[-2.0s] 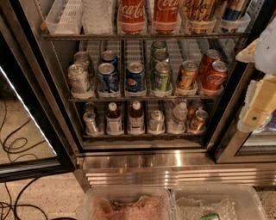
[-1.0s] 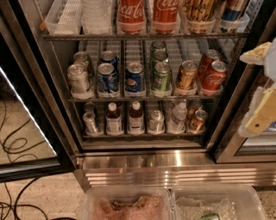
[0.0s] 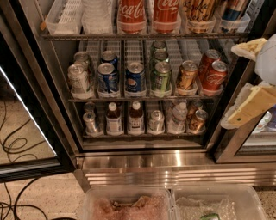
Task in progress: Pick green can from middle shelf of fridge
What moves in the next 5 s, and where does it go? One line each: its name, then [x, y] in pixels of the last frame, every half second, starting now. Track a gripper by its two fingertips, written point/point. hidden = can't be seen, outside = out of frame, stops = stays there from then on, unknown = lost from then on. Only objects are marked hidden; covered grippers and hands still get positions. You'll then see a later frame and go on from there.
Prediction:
robot gripper: [232, 49]/[223, 125] [220, 50]/[208, 122] [210, 52]/[195, 118] [201, 55]/[185, 117] [193, 61]/[178, 118] [187, 64]/[171, 119] [178, 64]/[161, 117] [176, 64]/[157, 114] [173, 65]/[154, 110] [174, 65]/[153, 110] [176, 67]/[154, 109]

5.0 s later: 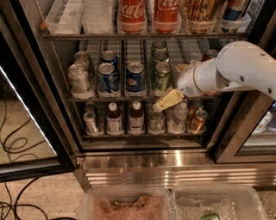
robot gripper: [176, 67]/[154, 109] [174, 66]/[153, 108] [171, 64]/[149, 107] [171, 63]/[149, 106] [172, 63]/[149, 105] [171, 64]/[150, 102] [169, 67]/[154, 92] [168, 69]/[153, 89] stops

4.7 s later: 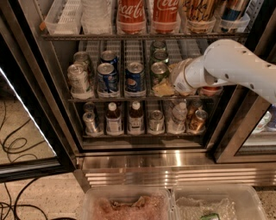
green soda can: [160, 78] [160, 77] [161, 77] [162, 78] [160, 76] [156, 75] [152, 73] stops
robot gripper: [167, 68]/[153, 89] [168, 69]/[152, 88] [169, 71]/[153, 87] [170, 74]/[154, 86] [168, 72]/[152, 84] [163, 68]/[148, 81] [158, 64]/[144, 78] stops

